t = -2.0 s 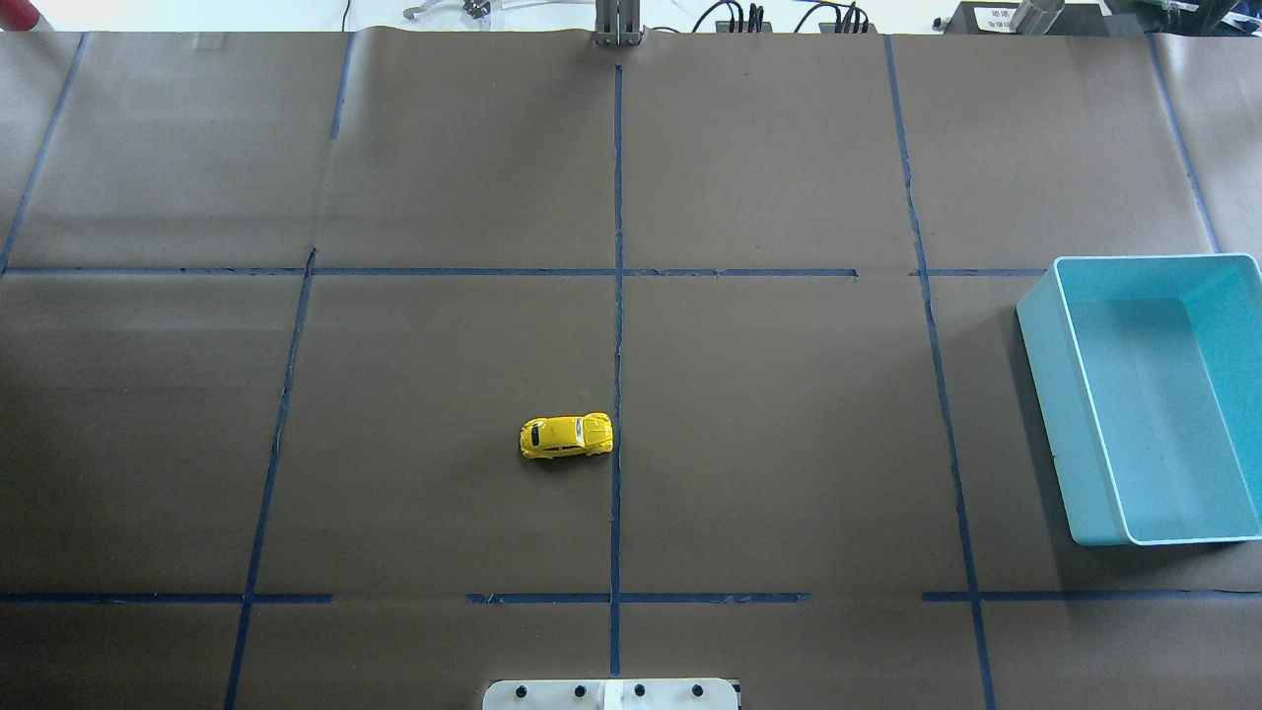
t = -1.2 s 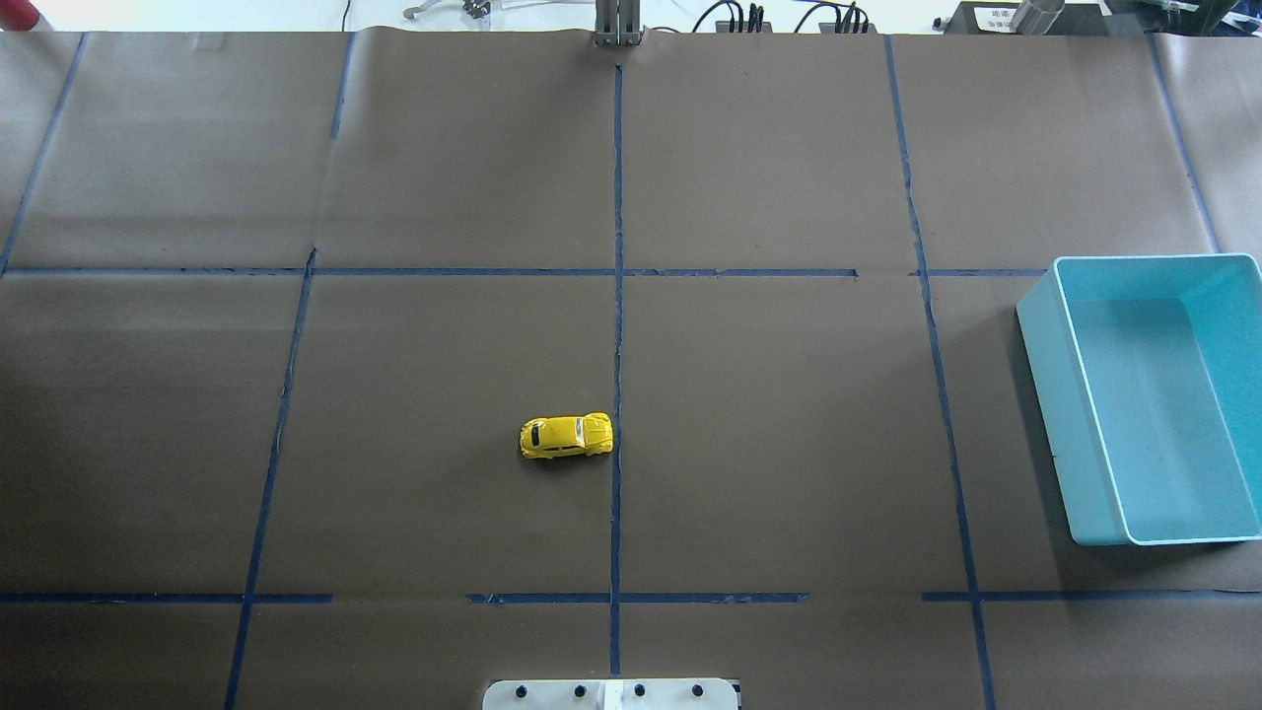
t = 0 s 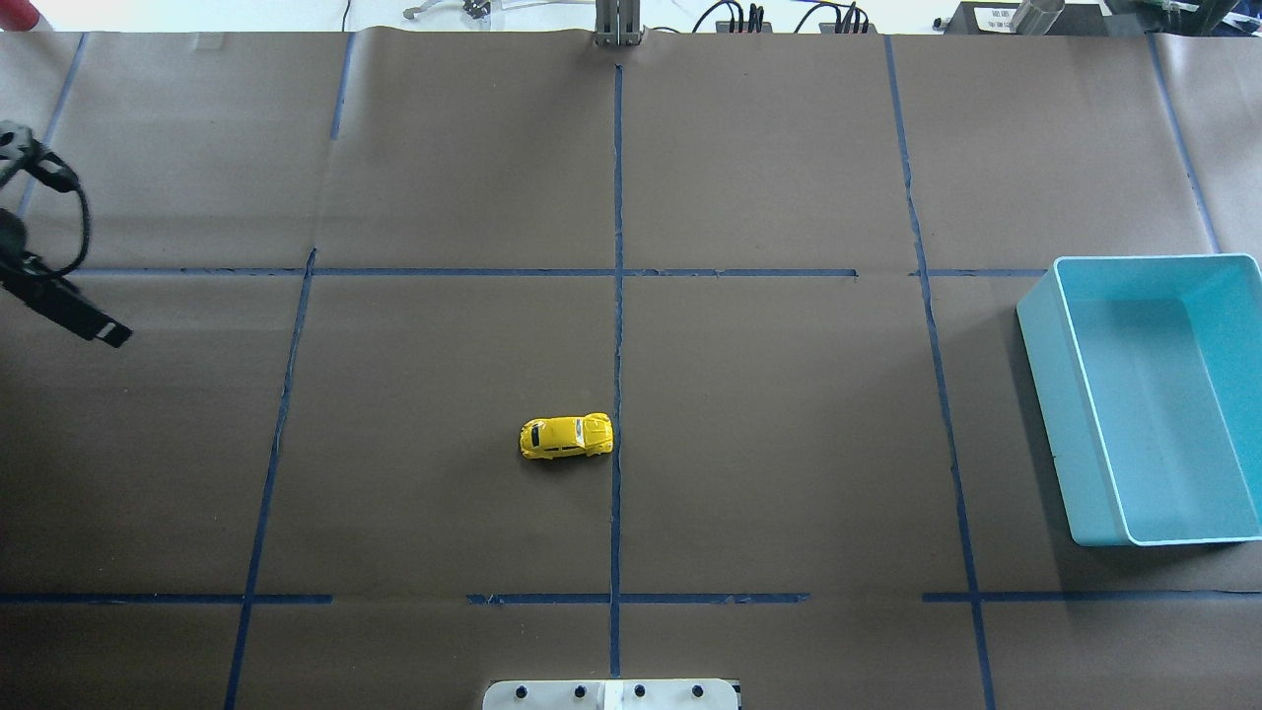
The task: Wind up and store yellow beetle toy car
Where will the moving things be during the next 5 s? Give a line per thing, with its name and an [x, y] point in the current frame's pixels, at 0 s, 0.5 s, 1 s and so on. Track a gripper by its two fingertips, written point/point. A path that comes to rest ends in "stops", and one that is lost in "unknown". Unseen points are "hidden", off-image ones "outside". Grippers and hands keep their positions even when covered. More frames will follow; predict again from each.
robot's left gripper: [48, 299]/[97, 338] [300, 313]/[328, 370] [472, 382]/[491, 454] [582, 409]/[602, 485] [615, 401]/[621, 478] [589, 385]/[588, 464] [586, 381]/[585, 459] [590, 377]/[595, 451] [586, 397]/[592, 468] [586, 404]/[591, 473] [587, 415]/[590, 457]

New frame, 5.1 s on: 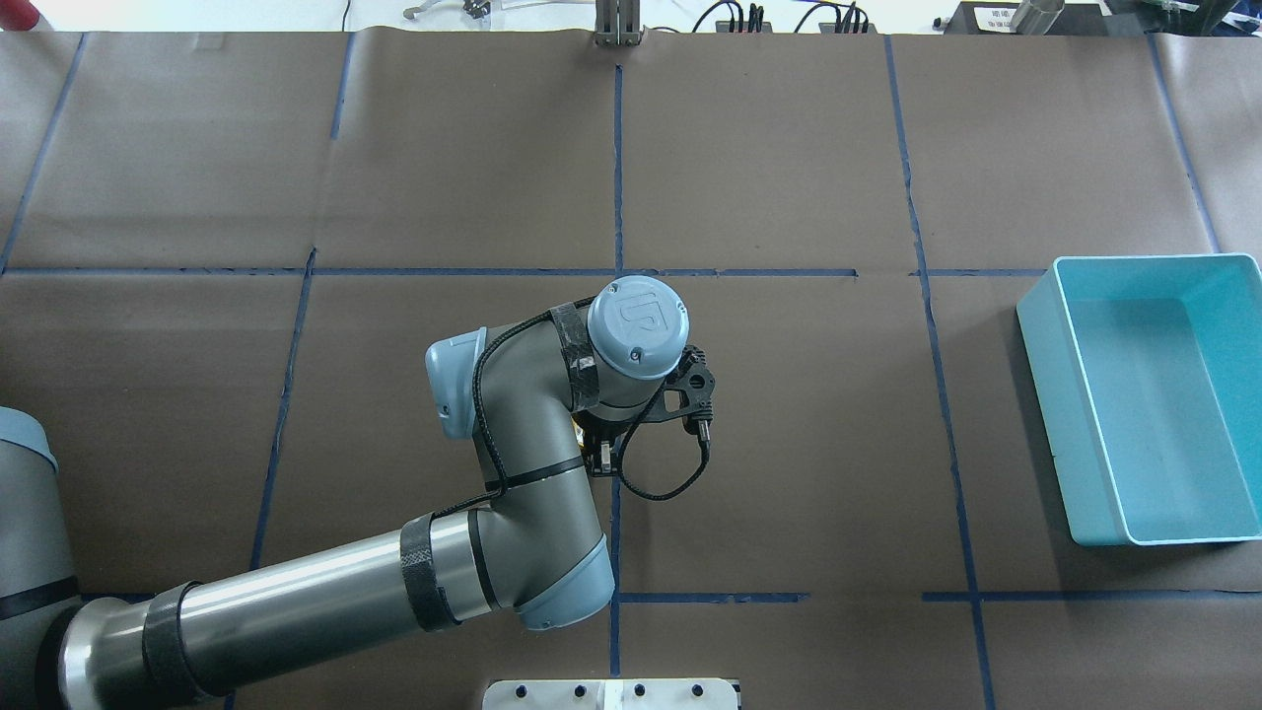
yellow beetle toy car: [570, 434] [576, 420] [620, 405] [632, 398] [643, 391] [643, 389] [636, 390] [627, 390] [618, 389] [610, 388] [604, 387]
robot's left gripper: [587, 417]/[590, 455] [594, 407]/[597, 445] [630, 388]/[631, 428] [670, 377]/[670, 415] [669, 371]/[669, 410] [662, 370]/[662, 408] [657, 372]/[657, 409] [649, 373]/[649, 411] [639, 371]/[639, 409] [631, 370]/[631, 408] [622, 369]/[622, 406]

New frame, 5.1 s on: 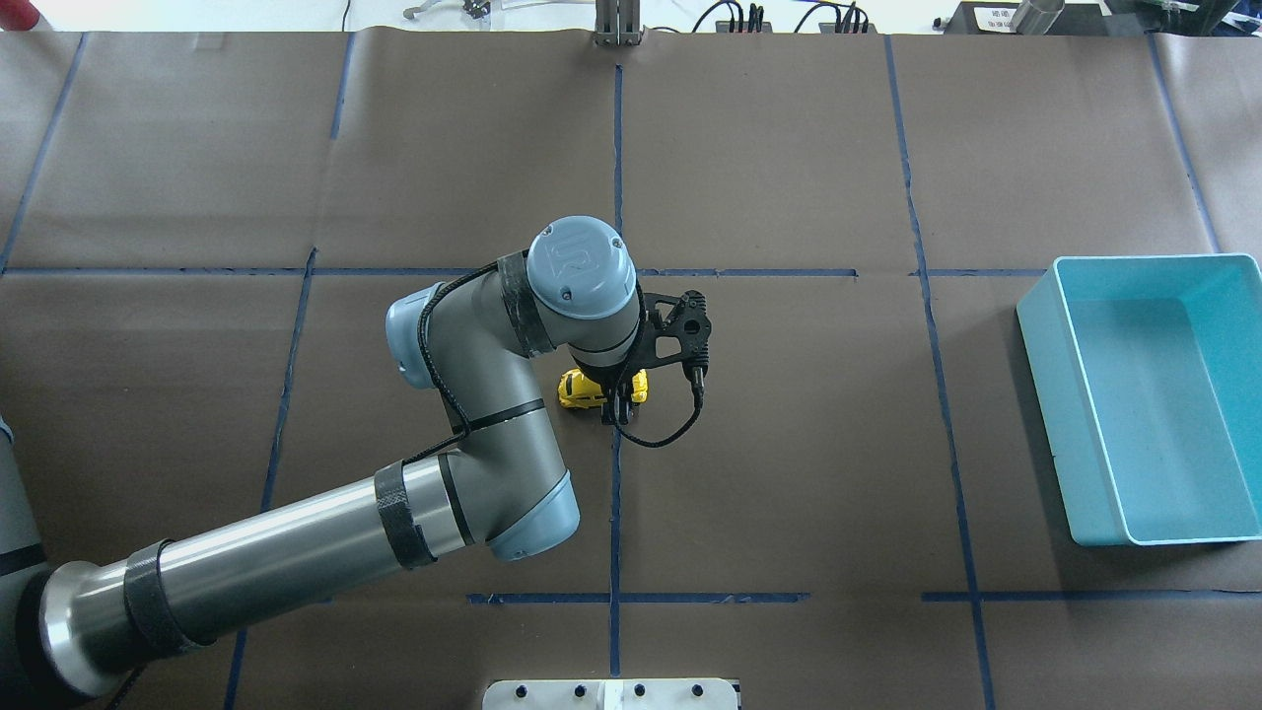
yellow beetle toy car: [603, 387] [593, 386] [582, 385] [567, 383] [552, 384] [558, 387] [587, 397] [631, 416] [626, 414] [604, 416] [581, 419]
robot's left gripper: [620, 369]/[620, 406] [614, 368]/[614, 405] [607, 369]/[607, 406] [590, 361]/[590, 398] [571, 366]/[571, 403] [575, 371]/[575, 408] [621, 385]/[620, 423] [654, 400]/[652, 438] [651, 399]/[649, 436] [633, 399]/[630, 437] [607, 404]/[604, 441]

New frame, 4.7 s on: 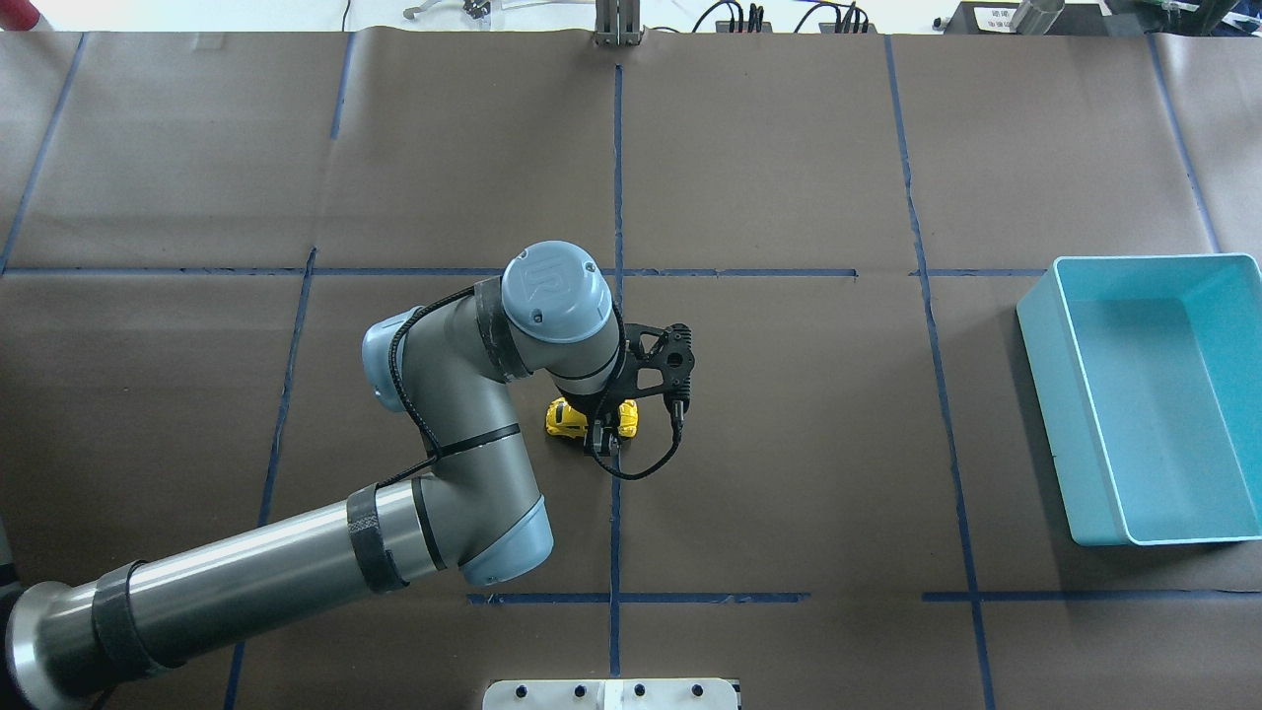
yellow beetle toy car: [592, 418] [572, 420] [556, 418] [540, 417] [529, 416] [519, 413] [519, 412] [731, 418] [953, 422] [984, 422] [984, 422]
robot's left gripper: [620, 401]/[617, 439] [599, 405]/[596, 443] [581, 405]/[578, 443] [566, 398]/[563, 436] [554, 400]/[550, 438] [546, 398]/[542, 435] [543, 392]/[539, 437] [542, 378]/[536, 447] [541, 377]/[535, 446] [531, 372]/[525, 440] [516, 354]/[511, 423]

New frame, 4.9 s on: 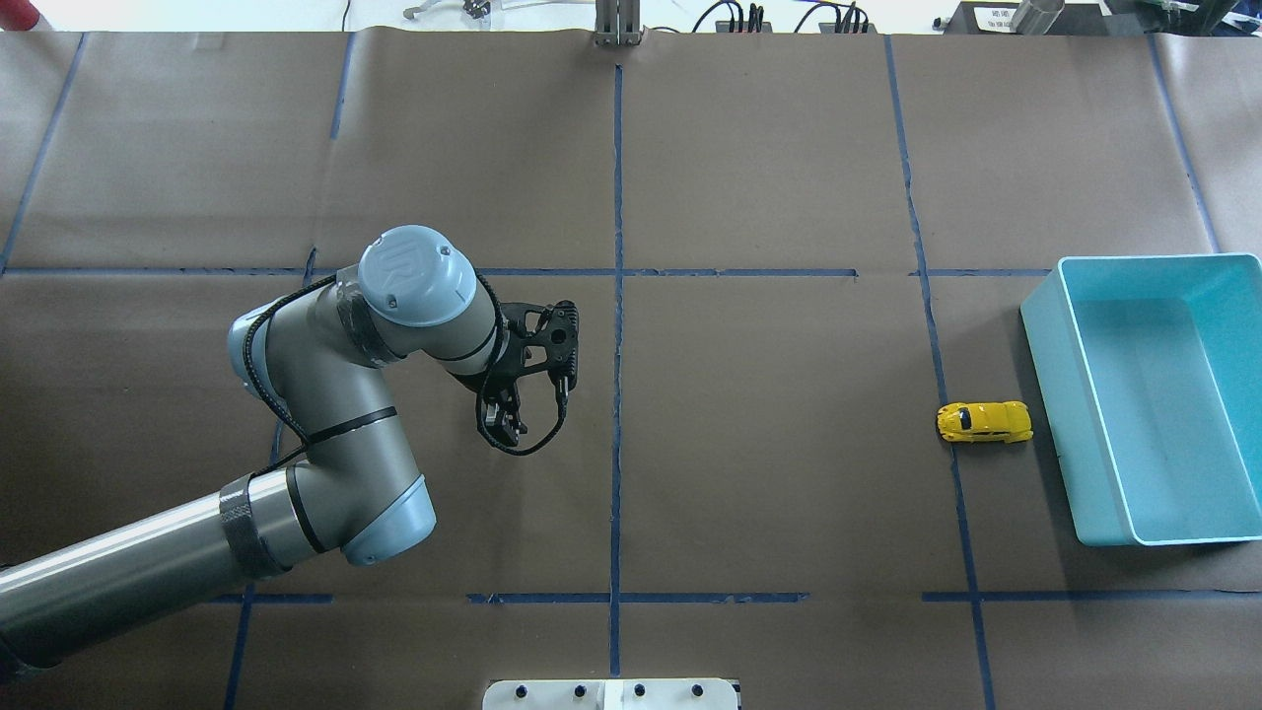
robot's left gripper: [522, 359]/[517, 427] [461, 316]/[461, 382] [399, 261]/[406, 326] [335, 212]/[349, 276] [200, 169]/[226, 230] [98, 141]/[134, 201] [45, 160]/[95, 210] [24, 210]/[96, 230] outside outside outside
robot's right gripper: outside outside outside outside outside outside outside [1186, 342]/[1218, 279] [1095, 378]/[1101, 303] [1035, 417]/[1030, 341] [1010, 440]/[1002, 367]

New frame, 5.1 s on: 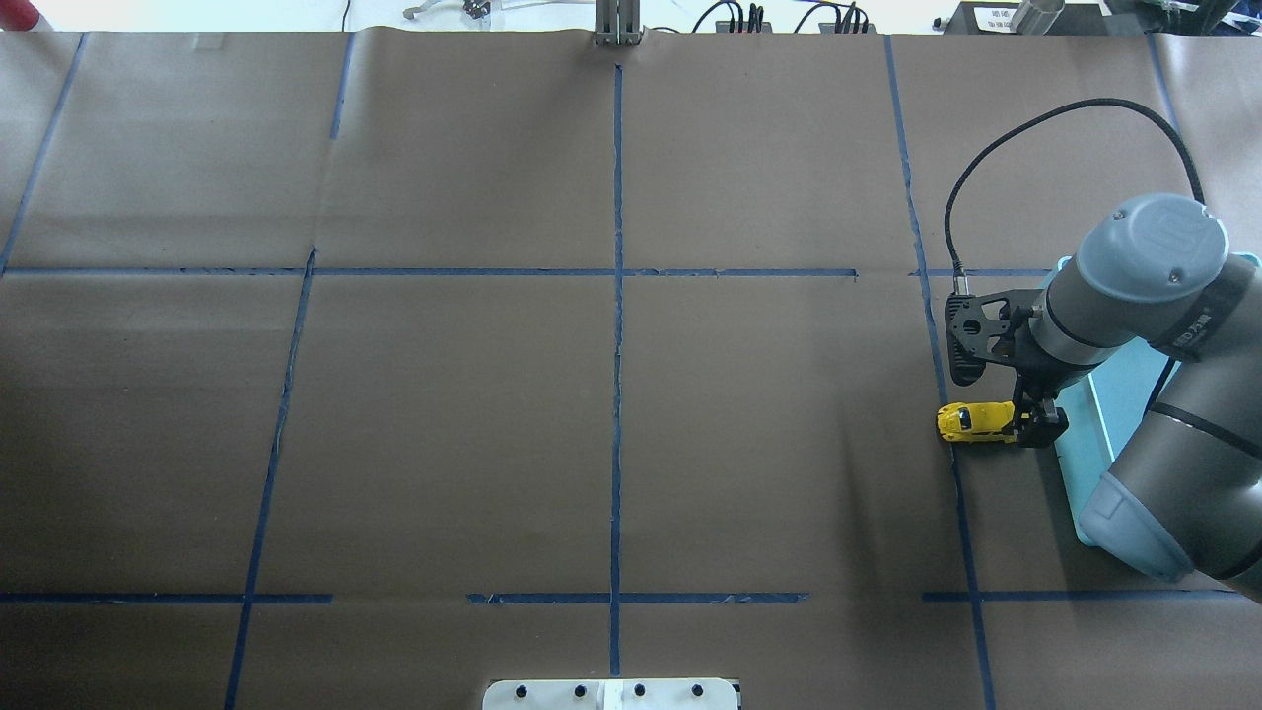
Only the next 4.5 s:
yellow beetle toy car: [984, 422] [984, 422] [984, 422] [984, 422] [982, 418] [1000, 403] [1121, 397] [1175, 396] stops
robot's right gripper: [1006, 442]/[998, 369] [993, 455]/[983, 384] [991, 466]/[979, 395] [990, 469]/[979, 402] [982, 451]/[977, 413] [1008, 434]/[1002, 395] [1124, 430]/[1115, 388] [1189, 435]/[1177, 396] [1175, 434]/[1164, 399] [1170, 436]/[1161, 401]

